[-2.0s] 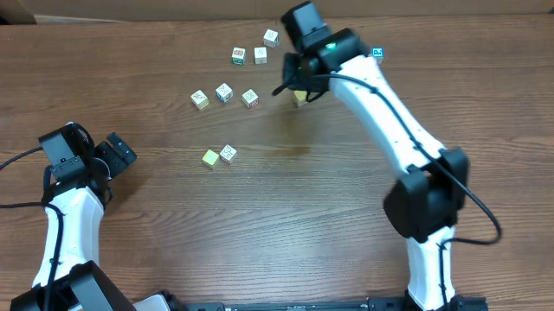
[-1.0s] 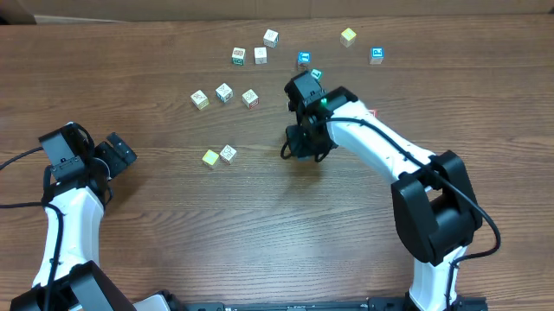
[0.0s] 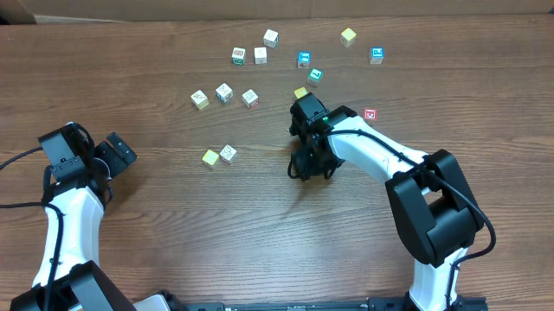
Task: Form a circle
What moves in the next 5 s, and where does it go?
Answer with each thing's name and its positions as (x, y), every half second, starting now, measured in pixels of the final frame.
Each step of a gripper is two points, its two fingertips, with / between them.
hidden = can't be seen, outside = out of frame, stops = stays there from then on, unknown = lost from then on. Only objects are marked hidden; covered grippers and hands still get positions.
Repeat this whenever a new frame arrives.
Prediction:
robot's right gripper: (301, 175)/(319, 167) (304, 170)/(311, 166) (288, 185)/(294, 180) (244, 200)/(249, 193) (230, 192)/(236, 185) (232, 196)/(237, 189) (230, 197)/(236, 188) (228, 199)/(238, 185) (230, 199)/(239, 187) (229, 197)/(240, 183) (230, 196)/(244, 181)

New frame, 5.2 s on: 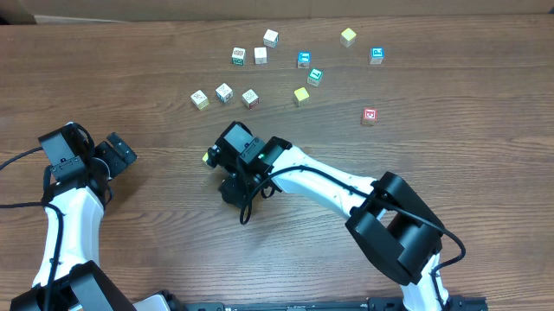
robot's right gripper: (228, 200)/(242, 183) (226, 201)/(237, 183) (225, 198)/(234, 183) (226, 198)/(234, 185) (227, 196)/(233, 186) (227, 193)/(233, 183) (228, 189)/(234, 179) (229, 190)/(237, 179) (231, 189)/(237, 181) (230, 186)/(236, 177) (234, 179)/(240, 171)

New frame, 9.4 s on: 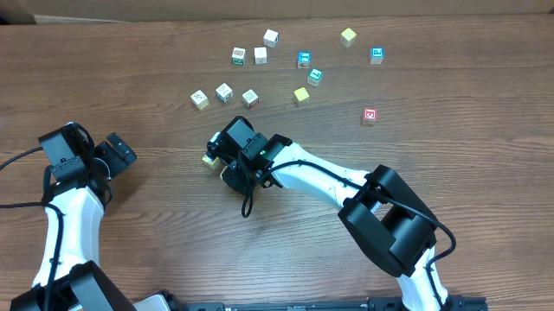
robot's right gripper: (231, 182)/(238, 172) (230, 180)/(238, 169) (232, 181)/(239, 171) (232, 179)/(237, 171) (232, 179)/(237, 171) (233, 180)/(239, 172) (232, 182)/(240, 171) (233, 181)/(239, 172) (231, 183)/(241, 170) (224, 178)/(239, 160) (256, 138)/(287, 129)

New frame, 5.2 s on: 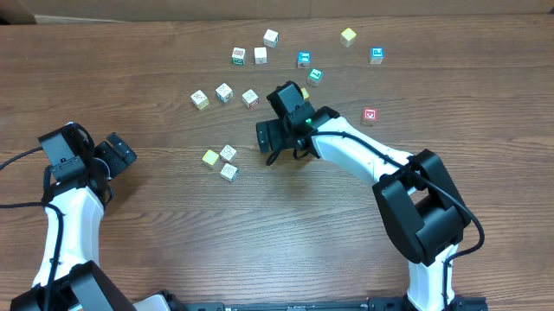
robot's right gripper: (263, 139)/(299, 131) (262, 138)/(299, 132) (262, 138)/(299, 132) (262, 138)/(299, 132) (262, 138)/(299, 132) (262, 138)/(299, 132) (259, 141)/(295, 134) (262, 147)/(298, 140) (281, 67)/(323, 70) (335, 103)/(372, 113) (357, 106)/(392, 120)

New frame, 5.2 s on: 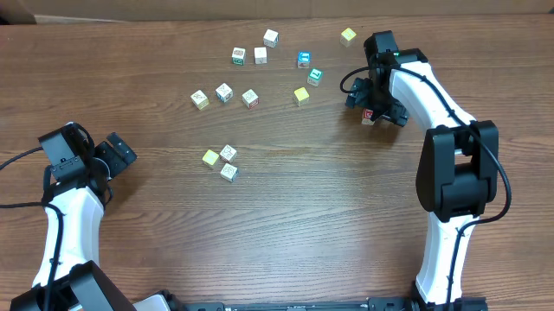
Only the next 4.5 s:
robot's right gripper: (358, 106)/(393, 119) (362, 103)/(398, 117) (379, 107)/(412, 125) (369, 111)/(404, 125) (355, 117)/(391, 127) (352, 118)/(370, 122) (355, 117)/(375, 121) (358, 116)/(370, 119) (353, 116)/(369, 118) (357, 115)/(365, 117)

